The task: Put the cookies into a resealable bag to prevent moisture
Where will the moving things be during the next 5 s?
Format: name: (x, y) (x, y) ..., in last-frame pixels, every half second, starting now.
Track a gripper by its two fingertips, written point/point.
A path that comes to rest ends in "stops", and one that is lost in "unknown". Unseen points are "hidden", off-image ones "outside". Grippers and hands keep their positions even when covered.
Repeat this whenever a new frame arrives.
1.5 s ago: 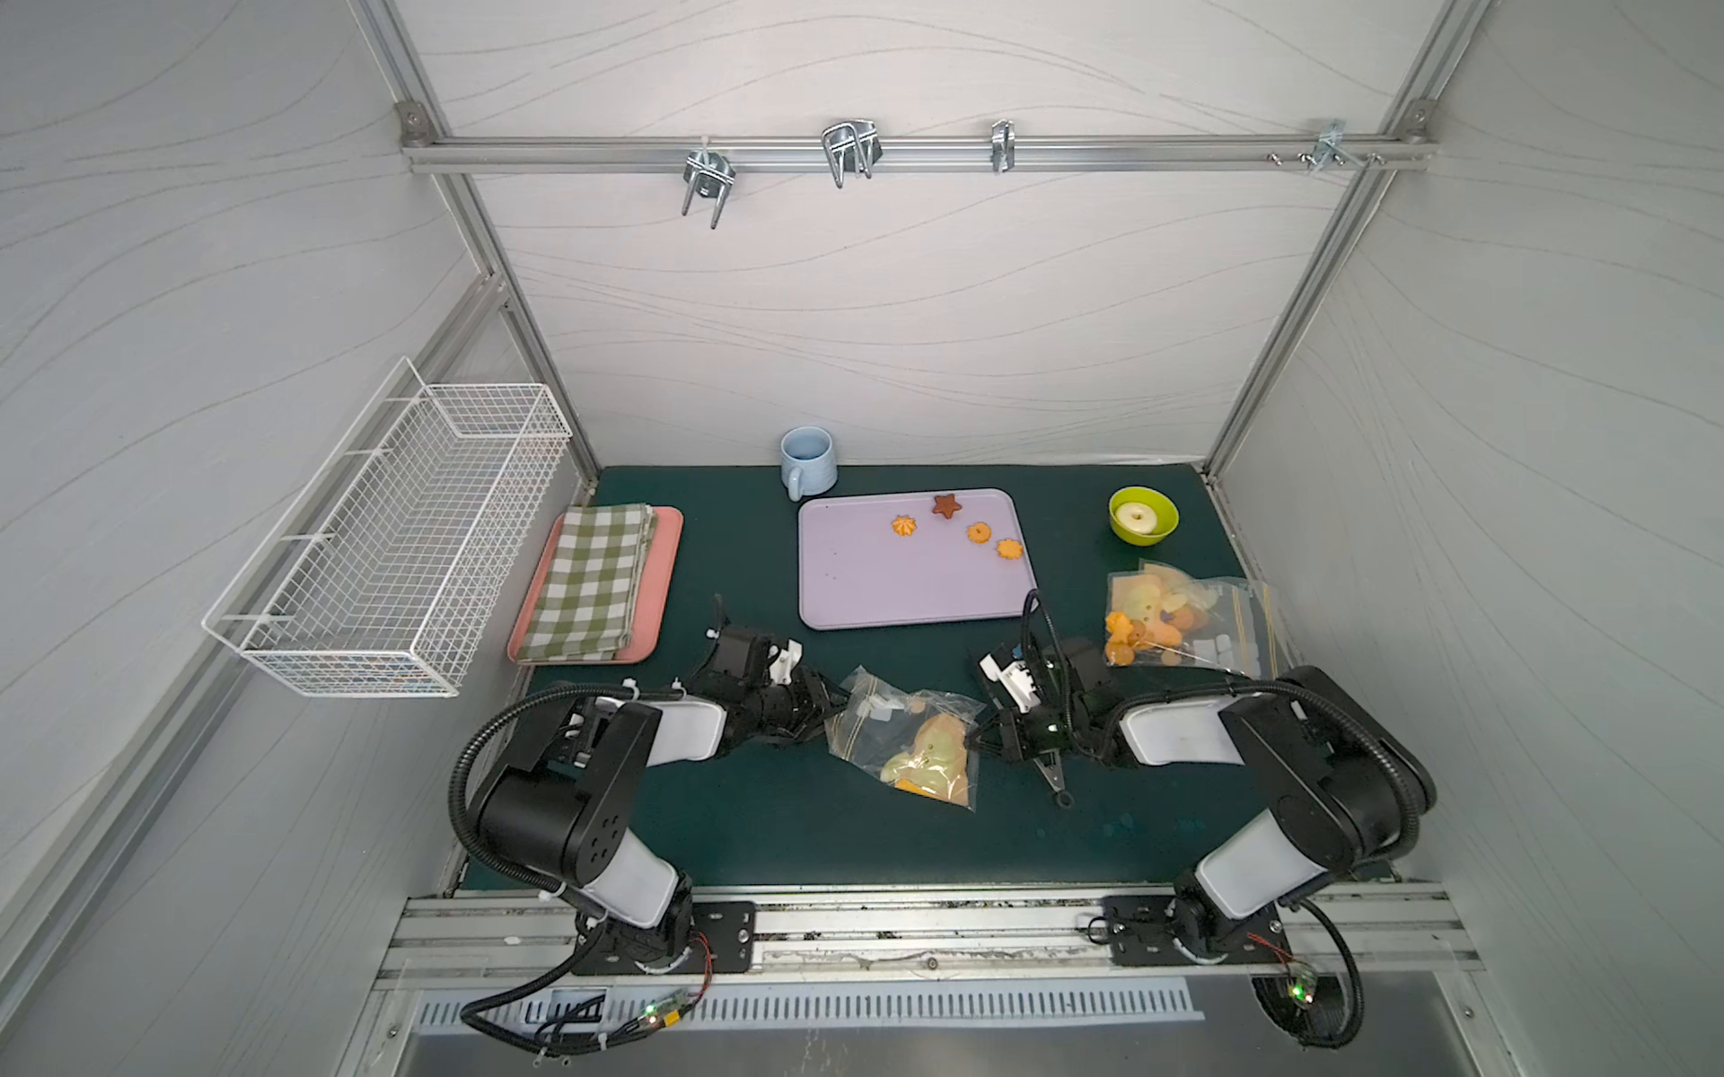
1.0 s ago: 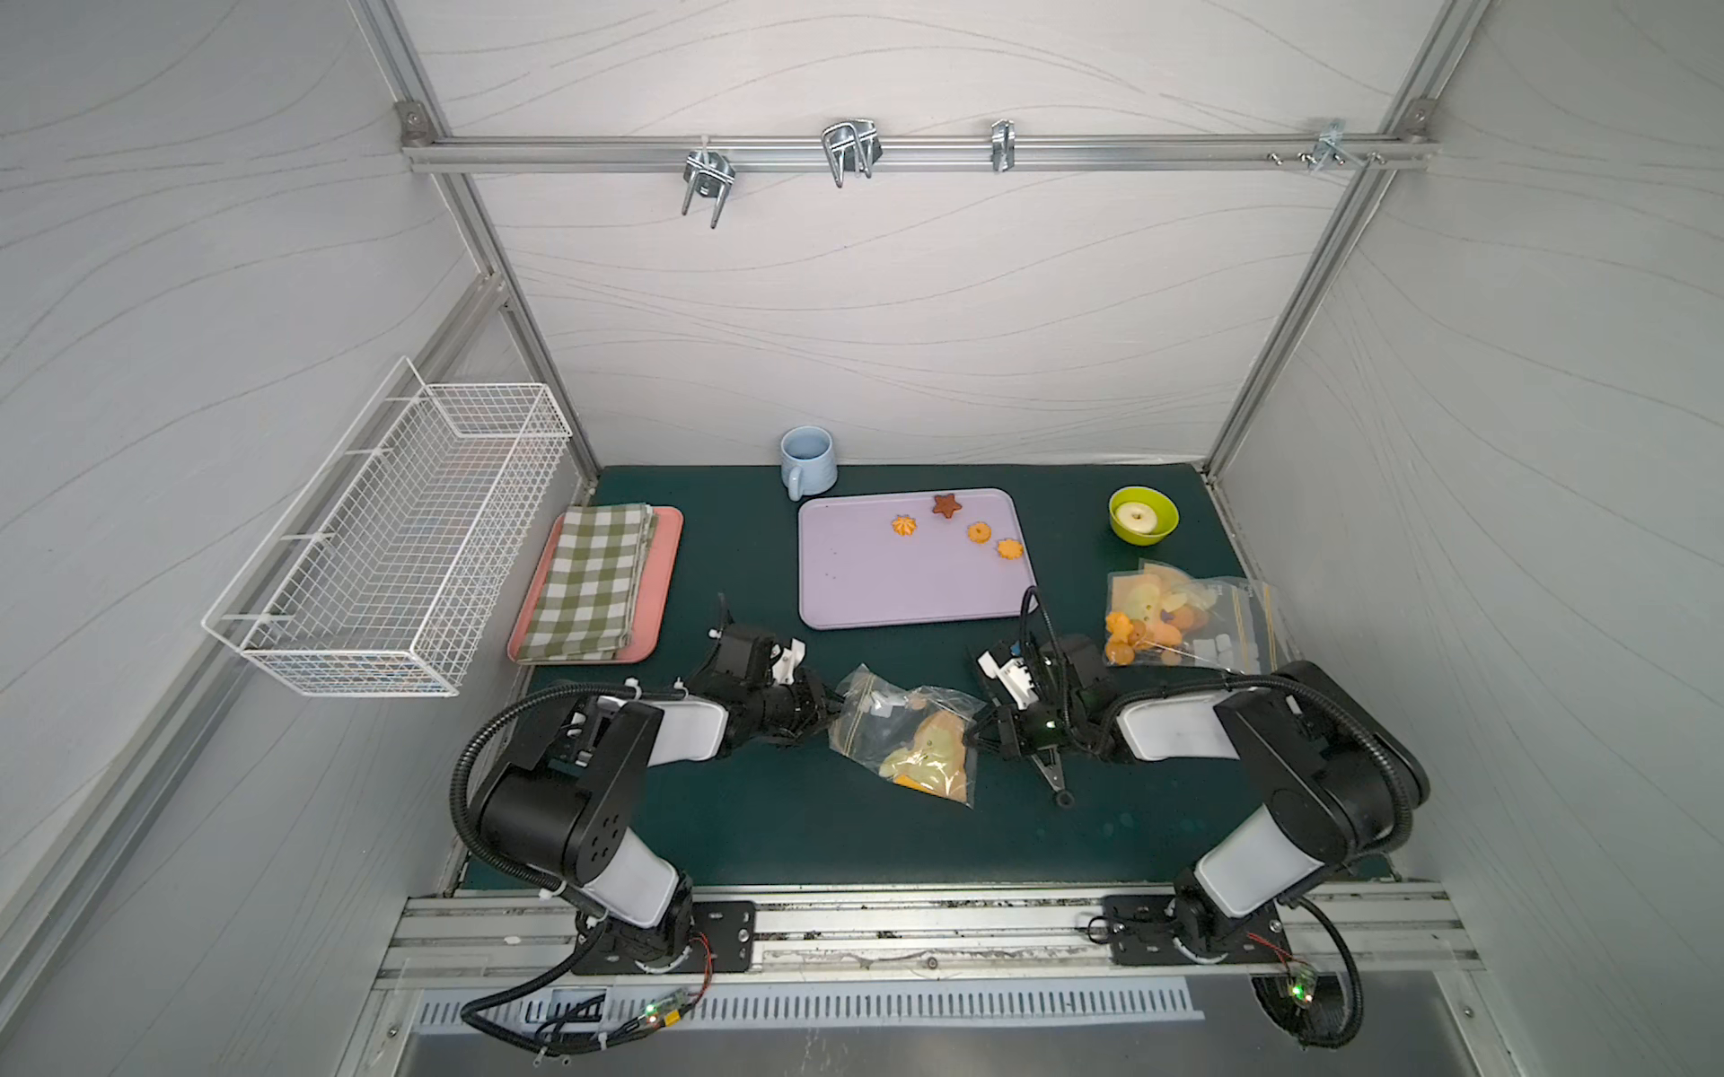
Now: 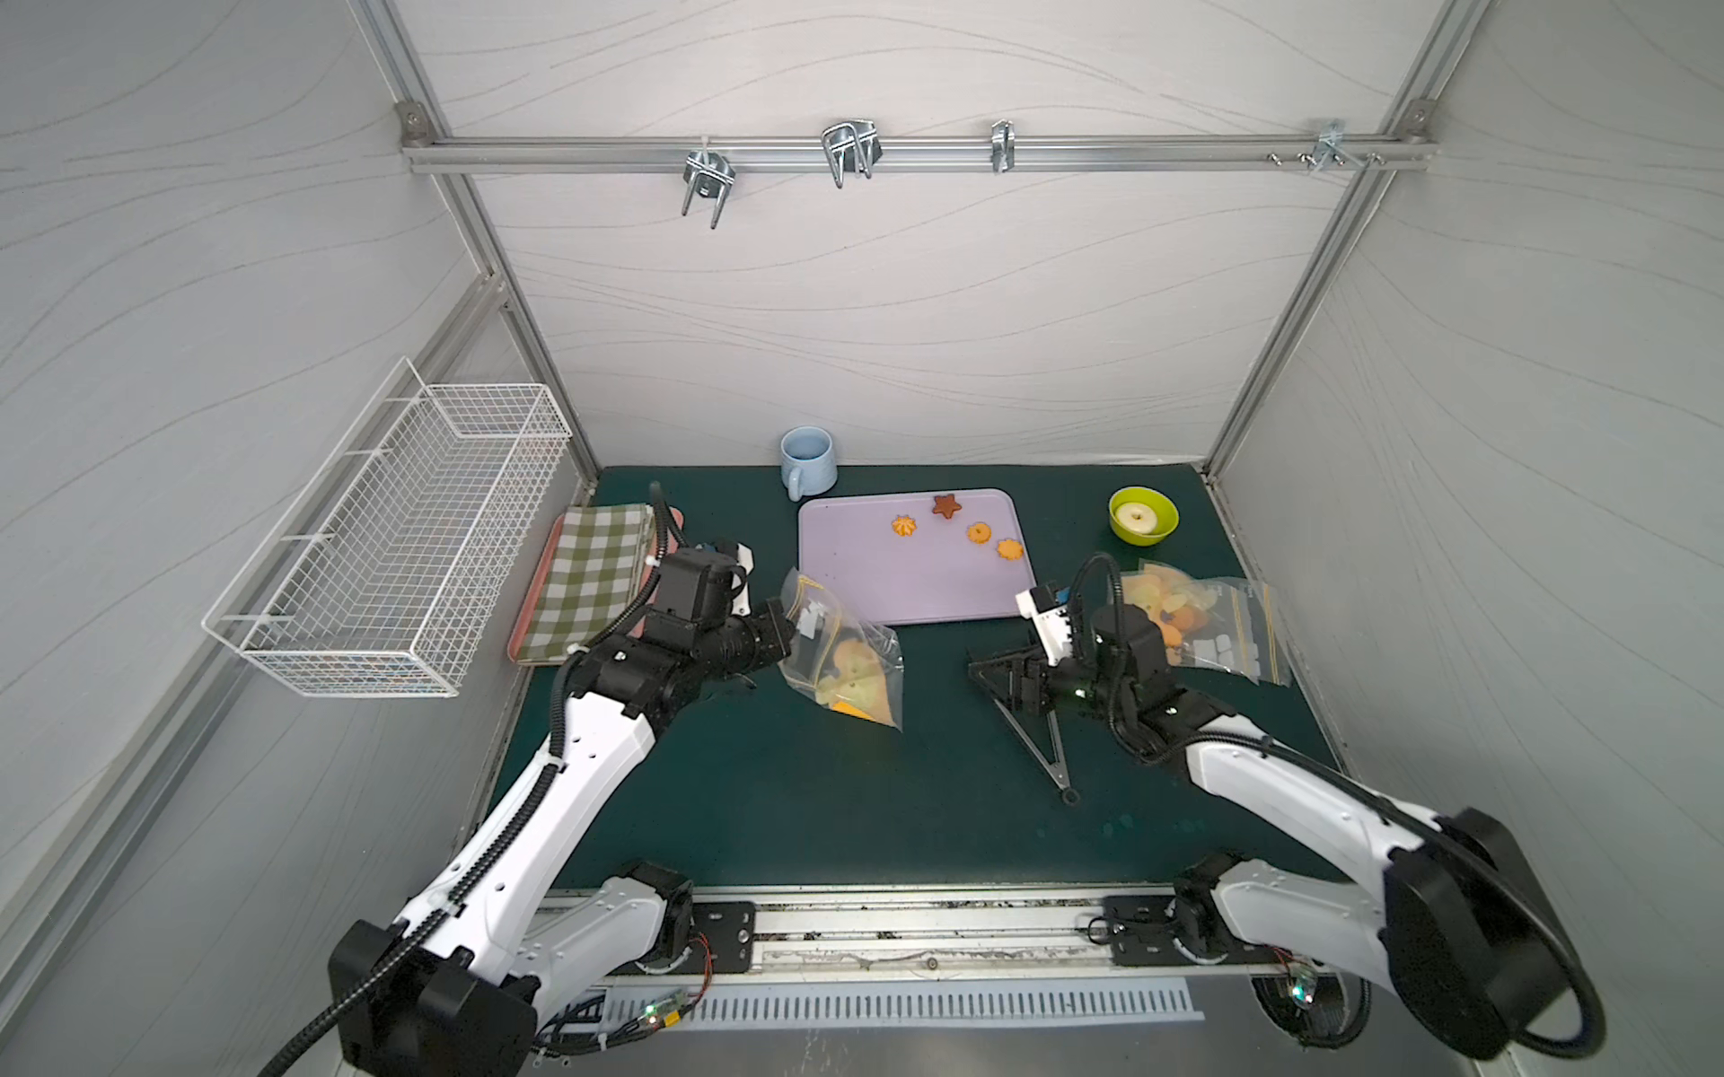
clear resealable bag with yellow print: (843, 654) (785, 652) (727, 649) (706, 641) (730, 646) (735, 643) (740, 640) (744, 635) (748, 626) (719, 607) (711, 606)
black-tipped metal tongs: (1034, 735) (1032, 731) (1029, 727) (1029, 727) (1029, 727) (1019, 723) (1010, 719) (1005, 716) (1022, 669) (999, 593) (981, 543)
robot's left gripper: (793, 627)/(793, 626) (712, 593)/(713, 593) (707, 605)/(708, 605) (674, 581)/(674, 581) (731, 601)/(732, 601) (749, 605)/(750, 605) (749, 604)/(750, 604) (750, 603)/(750, 603) (750, 589)/(750, 589) (726, 587)/(727, 587) (702, 564)/(703, 564)
robot's right gripper: (974, 668)/(996, 658) (1011, 678)/(1066, 675) (1009, 736)/(1070, 728) (1010, 732)/(1071, 729) (999, 726)/(1059, 720) (975, 726)/(1026, 713) (973, 720)/(1019, 709) (987, 721)/(1027, 709) (1025, 676)/(1064, 669) (1011, 594)/(1046, 591) (966, 548)/(997, 541)

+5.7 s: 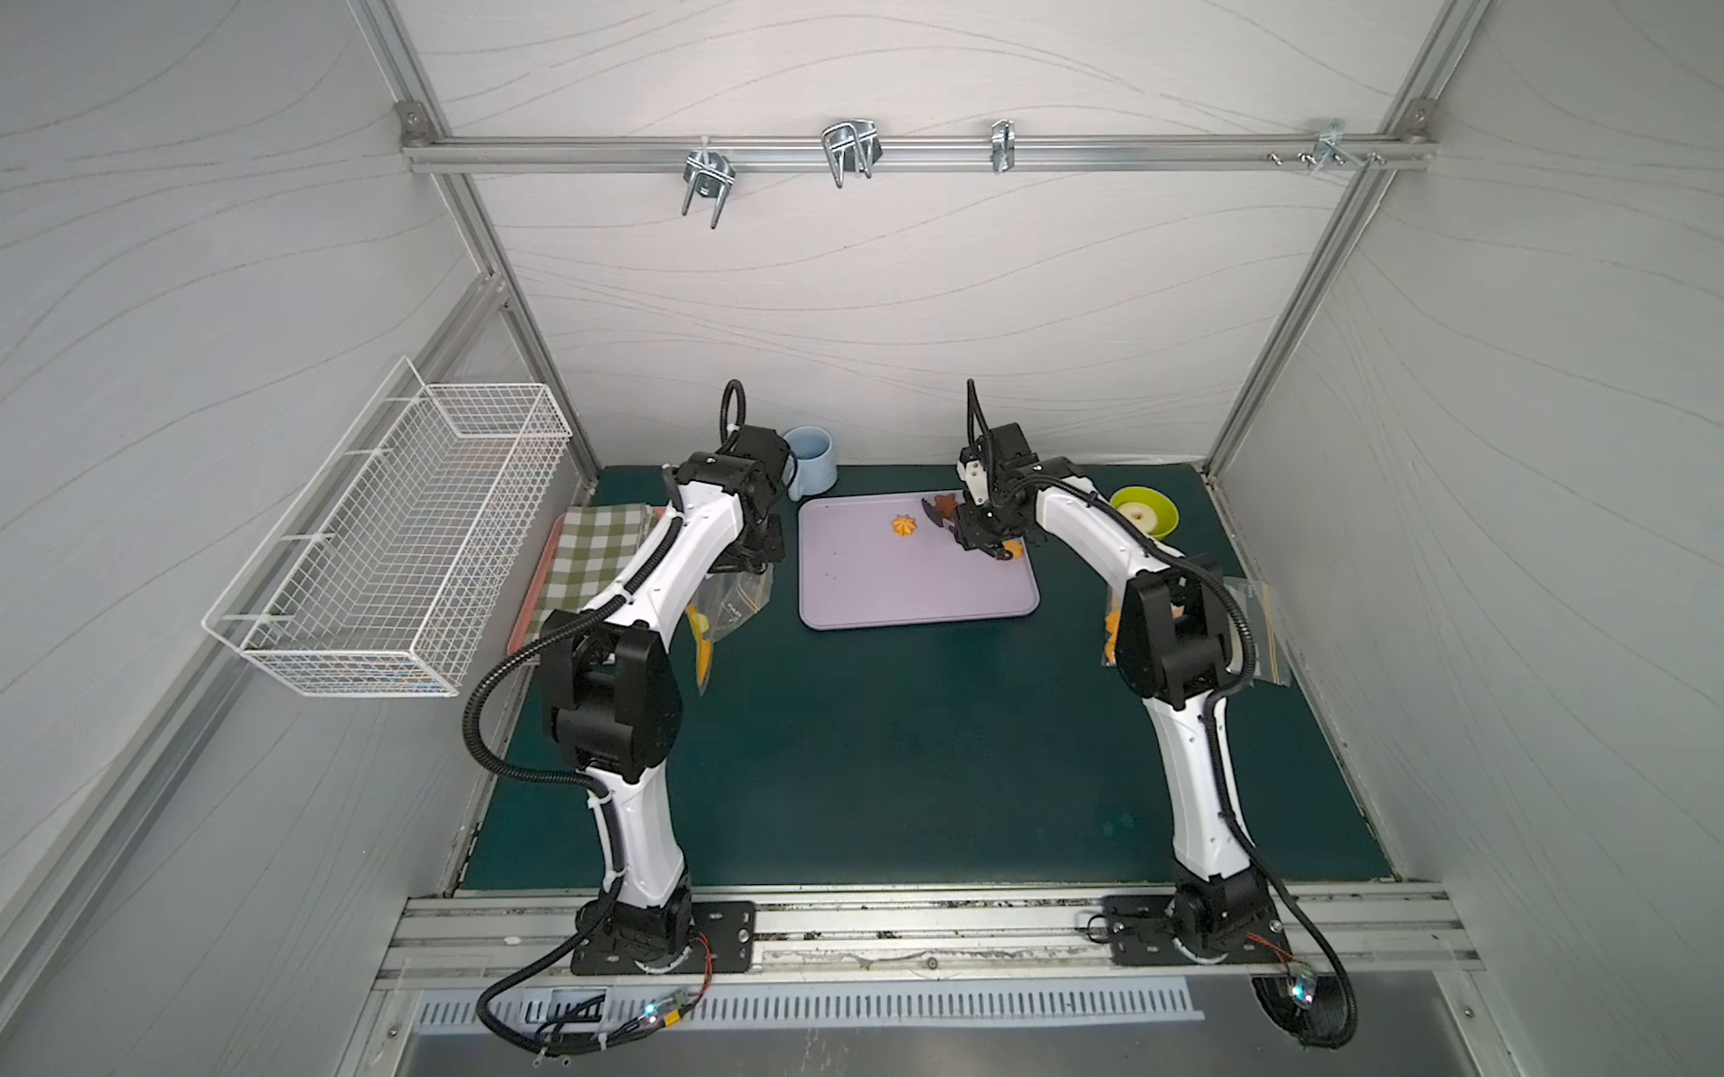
clear resealable bag with yellow print: (727, 606) (730, 605) (733, 604) (736, 603) (746, 607) (765, 607) (782, 606) stops
black-tipped metal tongs: (967, 528) (973, 531) (980, 535) (987, 539) (974, 559) (937, 586) (920, 600) (907, 610) (900, 614) (894, 610) (887, 607)
brown star cookie: (945, 503) (950, 506) (955, 509) (961, 511) (938, 525) (886, 558) (862, 577) (849, 591) (843, 598) stops
robot's left gripper: (743, 564)/(744, 564) (744, 564)/(745, 563) (745, 563)/(746, 563) (756, 567)/(757, 567) (773, 568)/(773, 568) (800, 574)/(801, 574) (820, 576)/(821, 576) stops
robot's right gripper: (960, 535)/(991, 526) (962, 539)/(989, 530) (965, 542)/(987, 535) (982, 545)/(1006, 538) (991, 567)/(1014, 561) (932, 608)/(948, 596) (922, 618)/(936, 603) (915, 632)/(928, 615) (902, 631)/(914, 613) stops

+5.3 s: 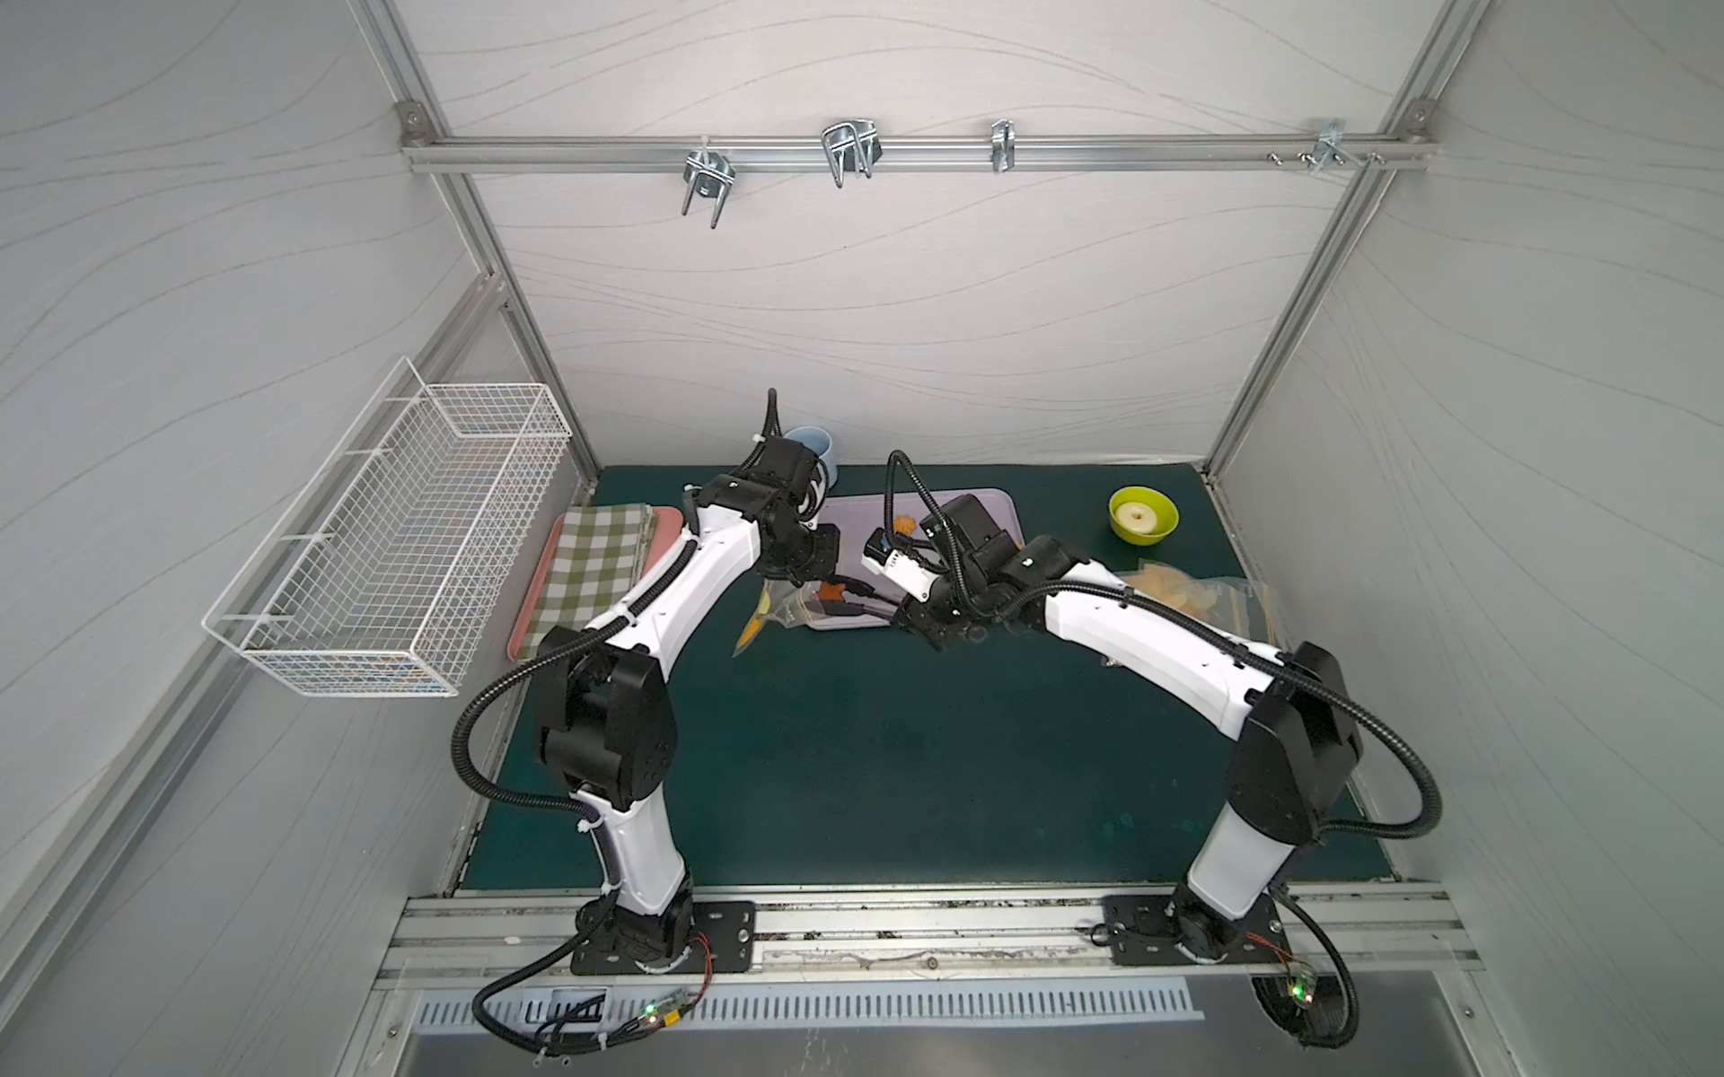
black-tipped metal tongs: (884, 606) (875, 597) (879, 602) (936, 582) (963, 557) (938, 545) (933, 549) (939, 562) (958, 565) stops
round orange cookie: (902, 525) (902, 525) (902, 525) (902, 525) (902, 525) (902, 525) (902, 525) (908, 532) (924, 533) stops
robot's left gripper: (826, 569)/(826, 569) (830, 571)/(831, 571) (829, 570)/(830, 570) (815, 571)/(815, 571) (792, 566)/(793, 566) (728, 552)/(729, 552) (777, 571)/(777, 571) (788, 570)/(788, 570) (807, 566)/(808, 566) stops
robot's right gripper: (896, 621)/(907, 603) (884, 616)/(898, 597) (874, 621)/(895, 595) (955, 618)/(984, 594) (959, 572)/(990, 561) (928, 550)/(958, 538) (924, 563)/(950, 550) (928, 565)/(948, 555) (957, 575)/(979, 565) (975, 574)/(998, 565) (971, 572)/(993, 565)

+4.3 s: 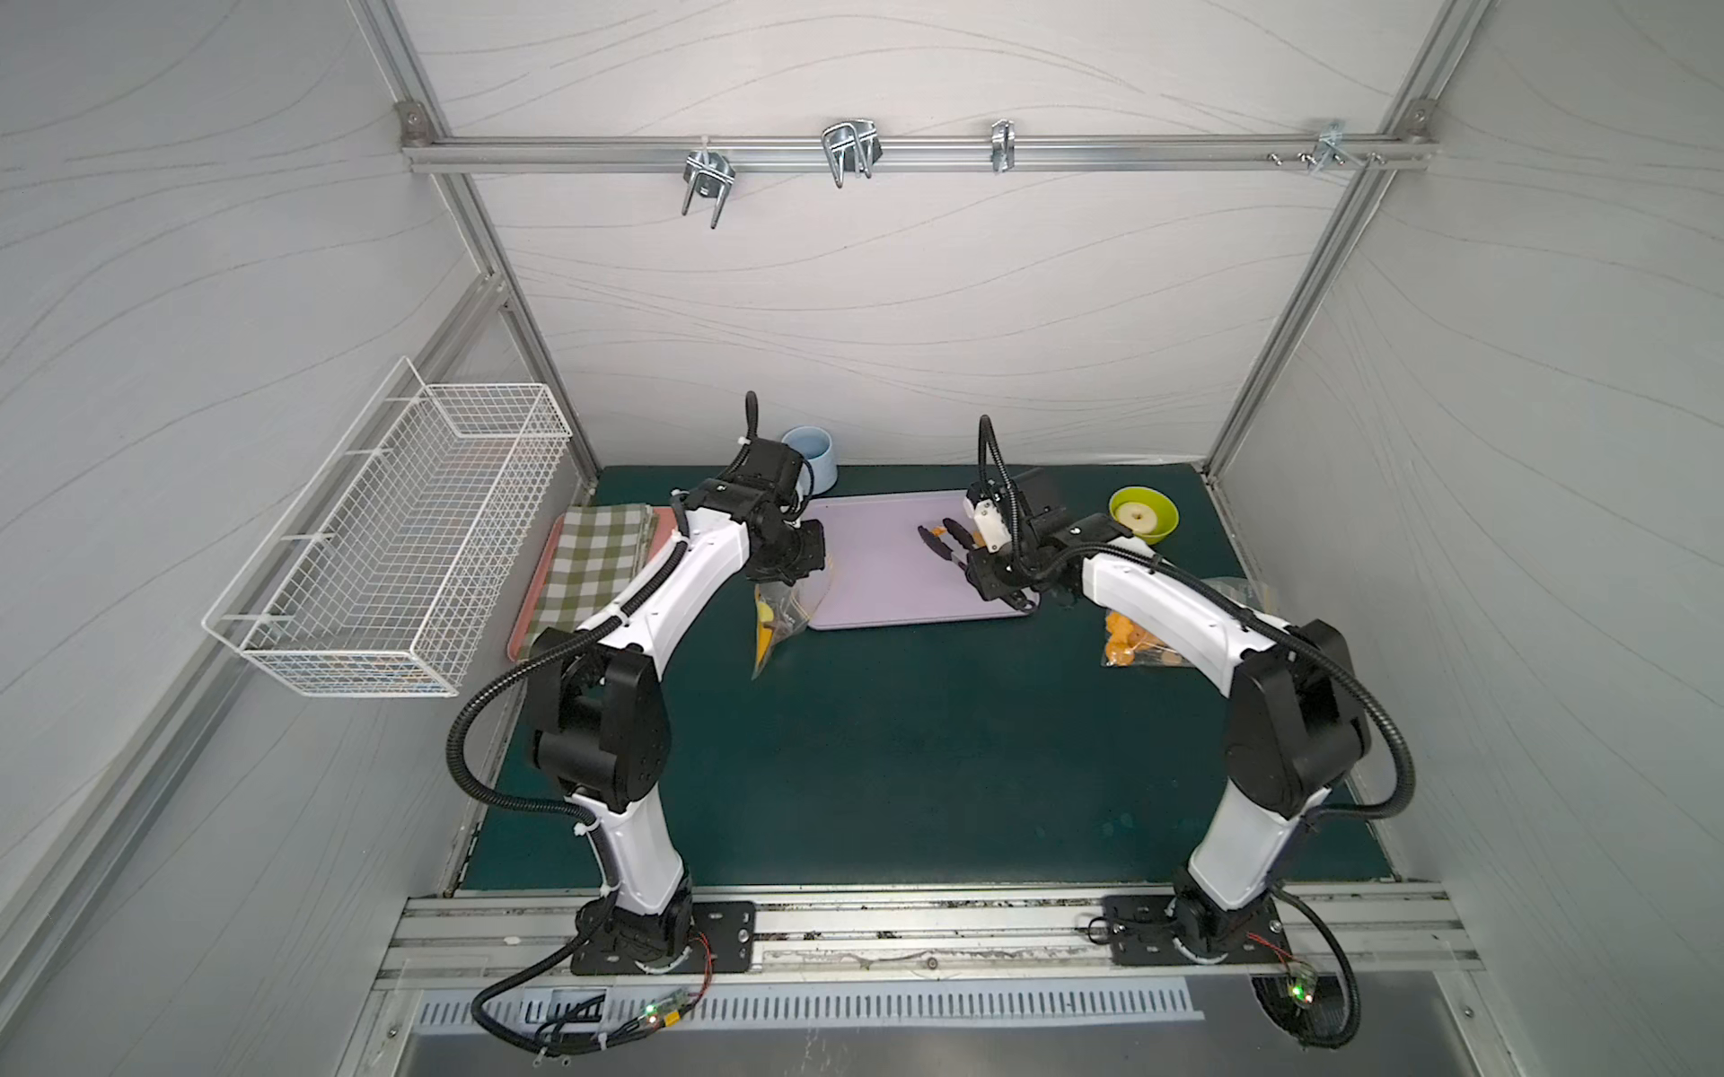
black-tipped metal tongs: (973, 563) (980, 560) (945, 568) (913, 577) (900, 586) (916, 591) (979, 570) (1006, 553) (1002, 553) (1005, 558) (1011, 565)
round orange cookie: (937, 530) (948, 528) (902, 534) (861, 544) (828, 581) (795, 623) stops
robot's right gripper: (969, 574)/(992, 565) (977, 571)/(999, 563) (953, 582)/(973, 574) (909, 589)/(926, 579) (898, 603)/(917, 593) (897, 607)/(920, 595) (998, 576)/(1027, 570) (1002, 554)/(1029, 547) (999, 562)/(1025, 553) (1004, 572)/(1028, 563) (1010, 578)/(1031, 570)

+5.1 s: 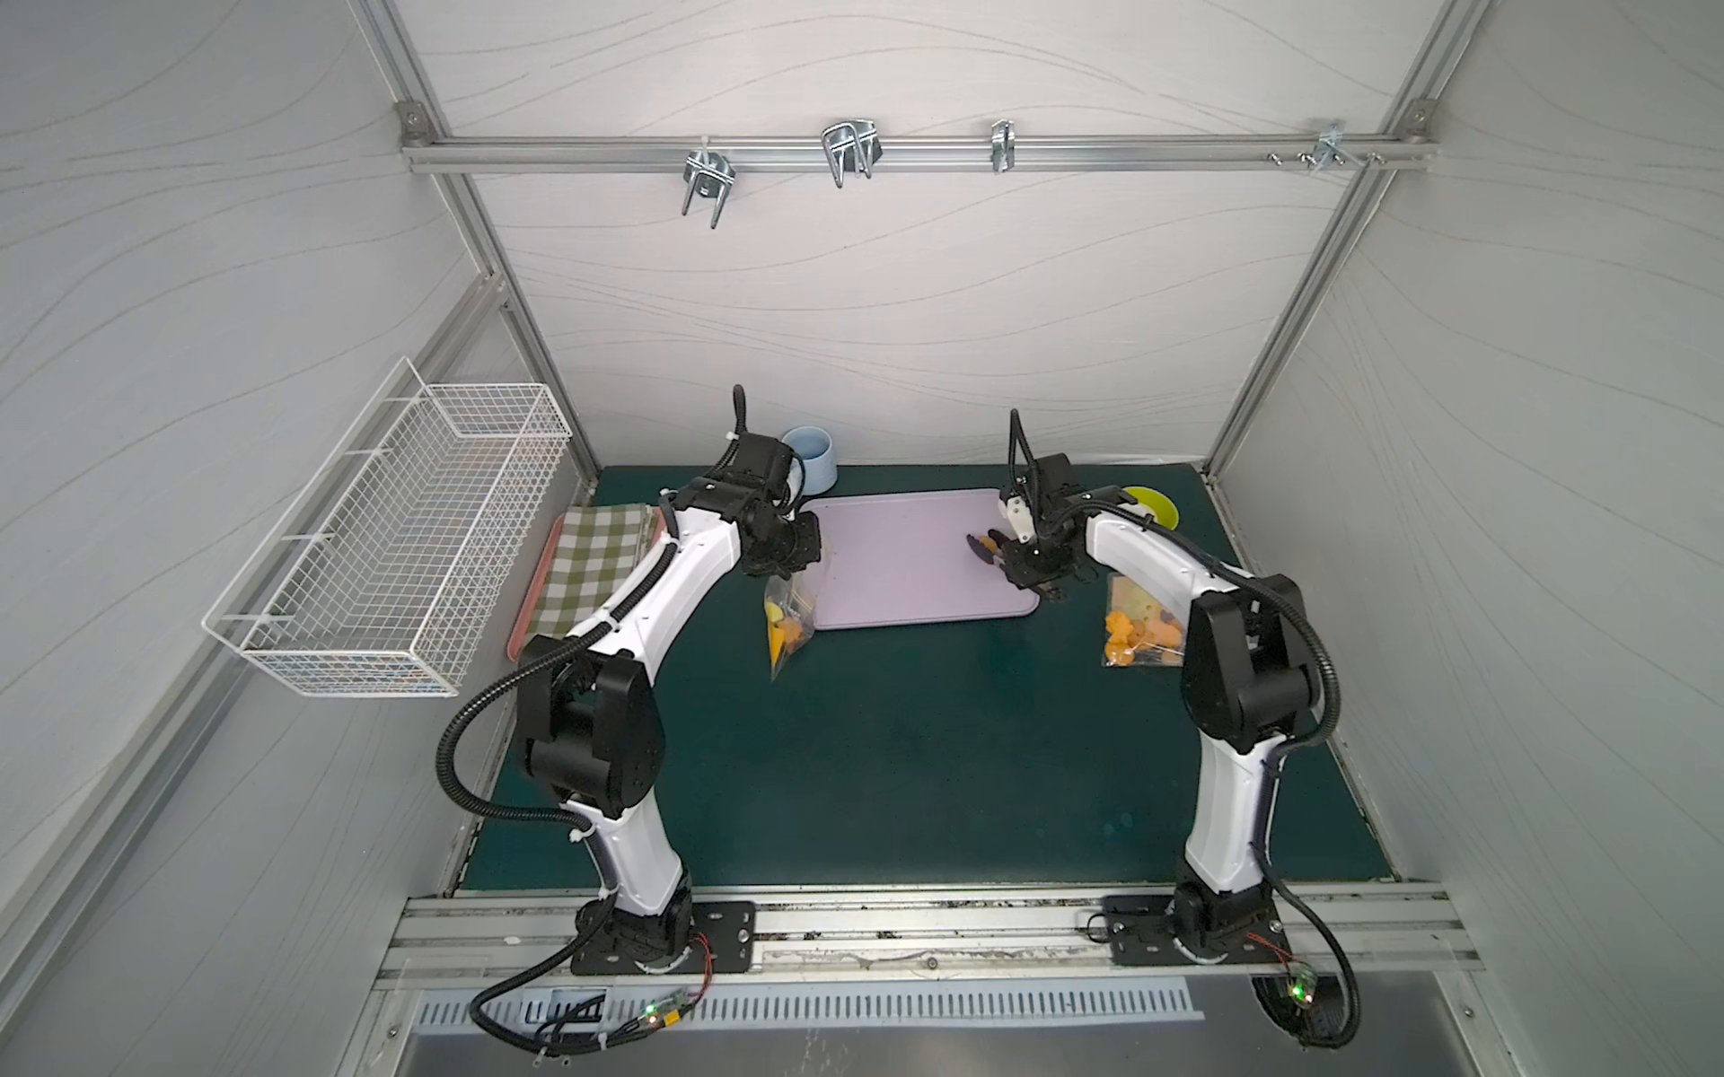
black-tipped metal tongs: (1013, 565) (1002, 557) (947, 564) (907, 568) (896, 571) (894, 576) (970, 550) (1030, 583) (1035, 579) (1030, 568) (1027, 563)
round orange cookie: (986, 544) (973, 533) (902, 535) (853, 536) (838, 544) (814, 597) (803, 625) stops
robot's right gripper: (1011, 574)/(1032, 567) (999, 573)/(1020, 566) (932, 581)/(951, 572) (896, 577)/(914, 568) (885, 588)/(903, 580) (882, 592)/(908, 579) (953, 573)/(982, 563) (1026, 605)/(1057, 600) (1028, 599)/(1057, 597) (1021, 578)/(1048, 578) (1024, 569)/(1042, 569)

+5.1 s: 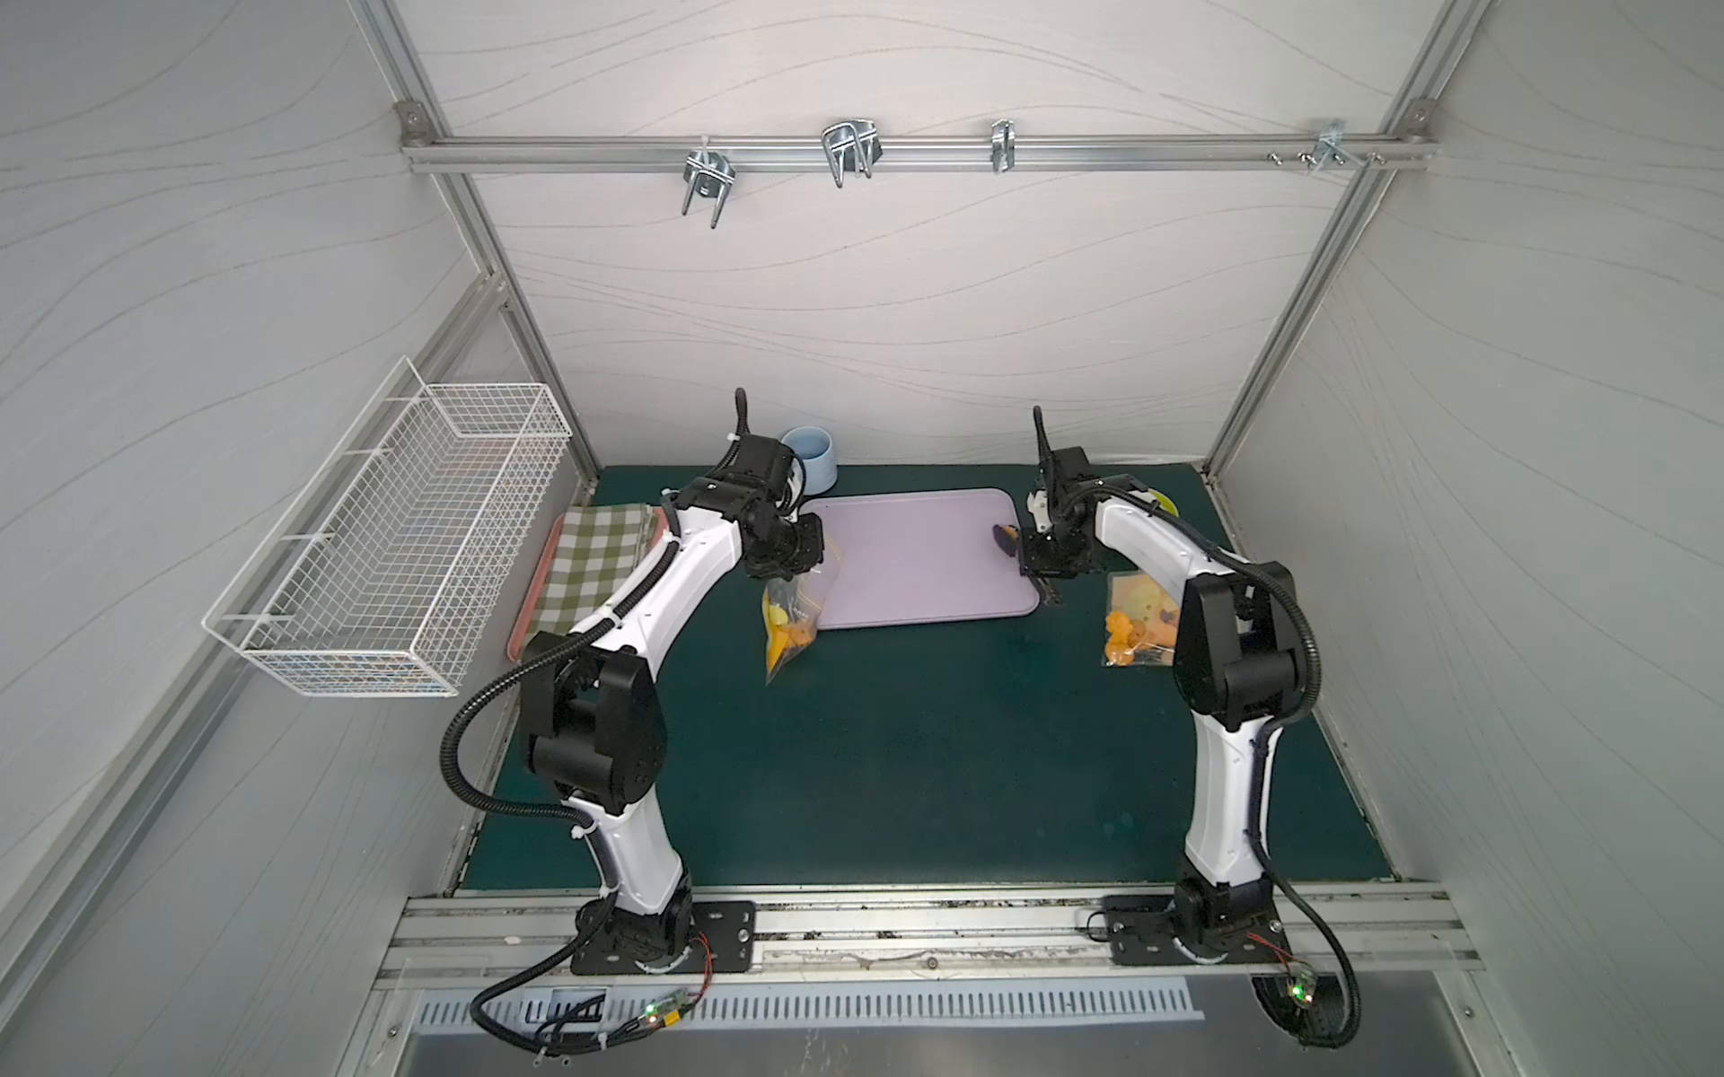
clear resealable bag with yellow print: (792, 609) (792, 609) (792, 609) (792, 609) (794, 609) (795, 607) (796, 603) (790, 602) (771, 612) (819, 676) (827, 679)
black-tipped metal tongs: (1026, 563) (976, 562) (926, 560) (896, 579) (896, 589) (943, 587) (1011, 636) (1057, 720) (1047, 737) stops
round orange cookie: (1008, 536) (943, 527) (878, 519) (843, 543) (833, 571) (814, 602) (801, 620) (797, 621) (782, 633) hidden hidden
robot's left gripper: (812, 561)/(813, 561) (812, 561)/(812, 561) (812, 561)/(812, 561) (813, 561)/(814, 561) (813, 561)/(814, 561) (813, 562)/(814, 562) (809, 558)/(810, 557) (802, 552)/(802, 552) (770, 570)/(771, 570) (808, 623)/(809, 623) (821, 620)/(822, 620)
robot's right gripper: (1025, 570)/(1040, 571) (1027, 565)/(1039, 566) (933, 564)/(943, 561) (888, 584)/(898, 580) (890, 601)/(906, 595) (899, 591)/(916, 584) (1021, 649)/(1045, 644) (1040, 729)/(1064, 726) (1017, 703)/(1065, 695) (957, 680)/(1001, 645) (898, 705)/(924, 666)

